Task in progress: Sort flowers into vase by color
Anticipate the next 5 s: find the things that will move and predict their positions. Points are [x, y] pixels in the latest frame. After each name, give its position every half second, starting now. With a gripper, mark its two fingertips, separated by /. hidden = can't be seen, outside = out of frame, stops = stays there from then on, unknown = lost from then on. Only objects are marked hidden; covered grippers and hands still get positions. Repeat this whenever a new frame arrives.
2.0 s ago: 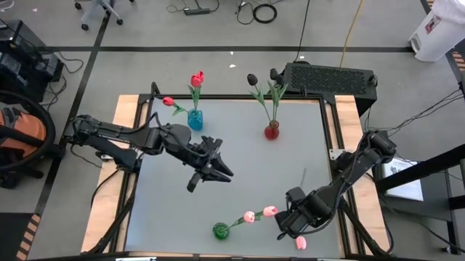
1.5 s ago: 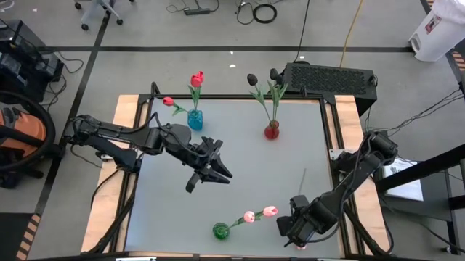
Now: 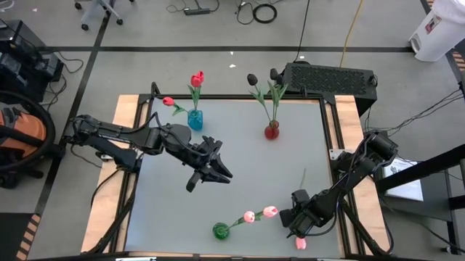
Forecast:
pink tulip: [300, 215] [297, 216] [299, 217] [306, 205] [311, 191] [298, 177] [269, 167] [248, 164] [236, 163] stops
robot's left gripper: [232, 177]/[229, 182] [232, 177]/[229, 182] [231, 176]/[229, 181] [223, 162]/[220, 167] [204, 133]/[202, 140] [189, 111]/[190, 118] [196, 107]/[198, 113] [204, 126]/[205, 132] [216, 140]/[217, 146] [223, 139]/[224, 145] [226, 140]/[226, 146]
robot's right gripper: [296, 217]/[301, 216] [297, 218]/[297, 218] [299, 220]/[299, 220] [304, 211]/[304, 211] [309, 186]/[309, 186] [299, 170]/[299, 170] [257, 161]/[257, 161] [234, 151]/[234, 151] [232, 151]/[232, 151] [233, 156]/[233, 156] [232, 157]/[232, 157]

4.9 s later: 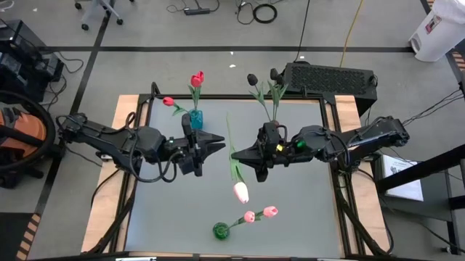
pink tulip: [235, 166] [236, 169] [236, 172] [236, 172] [236, 172] [236, 173] [235, 171] [218, 163] [202, 159] [201, 176] [207, 204]
robot's left gripper: [225, 139]/[225, 145] [230, 141]/[231, 147] [231, 145]/[232, 151] [232, 145]/[233, 151] [232, 145]/[233, 151] [237, 150]/[238, 152] [237, 147]/[237, 147] [229, 149]/[229, 150] [210, 151]/[210, 152] [207, 183]/[207, 184] [208, 209]/[208, 210]
robot's right gripper: [232, 157]/[232, 157] [233, 159]/[233, 159] [233, 162]/[233, 162] [233, 162]/[233, 162] [233, 162]/[233, 162] [233, 163]/[233, 163] [233, 161]/[233, 162] [236, 157]/[234, 161] [246, 159]/[242, 157] [247, 178]/[245, 171] [247, 179]/[247, 172]

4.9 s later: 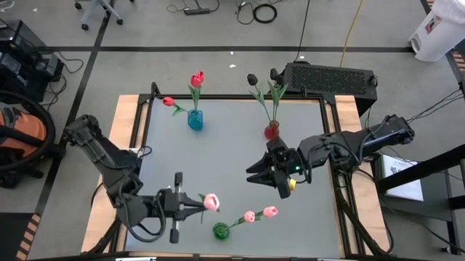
pink tulip: [208, 205] [206, 198] [206, 192] [214, 196] [214, 195] [216, 196] [217, 197] [220, 198] stops
robot's left gripper: [209, 207]/[209, 207] [208, 205]/[208, 205] [211, 198]/[212, 198] [219, 203]/[219, 204] [219, 207]/[219, 207] [219, 207]/[219, 207] [220, 207]/[220, 208] [223, 208]/[223, 208] stops

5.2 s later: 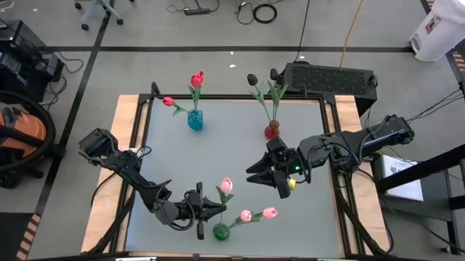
pink tulip: [224, 198] [224, 203] [224, 209] [230, 205] [243, 188] [239, 186] [235, 183] stops
robot's left gripper: [227, 209]/[227, 210] [227, 213]/[227, 214] [227, 217]/[227, 217] [227, 216]/[226, 222] [226, 221]/[225, 228] [226, 221]/[225, 228] [223, 205]/[223, 211] [221, 180]/[224, 184] [223, 178]/[227, 181] [229, 187]/[232, 189] [231, 186]/[235, 189]

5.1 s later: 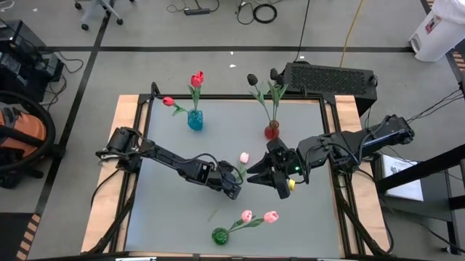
robot's left gripper: [231, 185]/[235, 187] [232, 177]/[236, 179] [236, 176]/[239, 178] [231, 178]/[234, 181] [234, 179]/[238, 182] [233, 179]/[236, 182] [234, 175]/[238, 178] [233, 175]/[236, 178] [233, 176]/[236, 180] [232, 180]/[236, 183] [230, 183]/[233, 186]

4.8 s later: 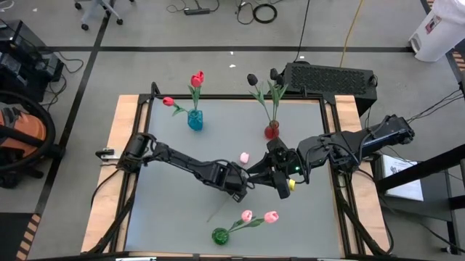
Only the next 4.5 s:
pink tulip: [233, 182] [232, 182] [234, 181] [235, 173] [233, 156] [221, 139] [201, 130] [171, 125] [137, 121] [134, 136]
robot's left gripper: [230, 182]/[234, 186] [230, 183]/[233, 186] [232, 184]/[232, 184] [233, 177]/[234, 177] [232, 163]/[233, 163] [218, 149]/[219, 149] [196, 140]/[196, 141] [165, 144]/[165, 145] [135, 130]/[135, 131] [140, 149]/[140, 150]

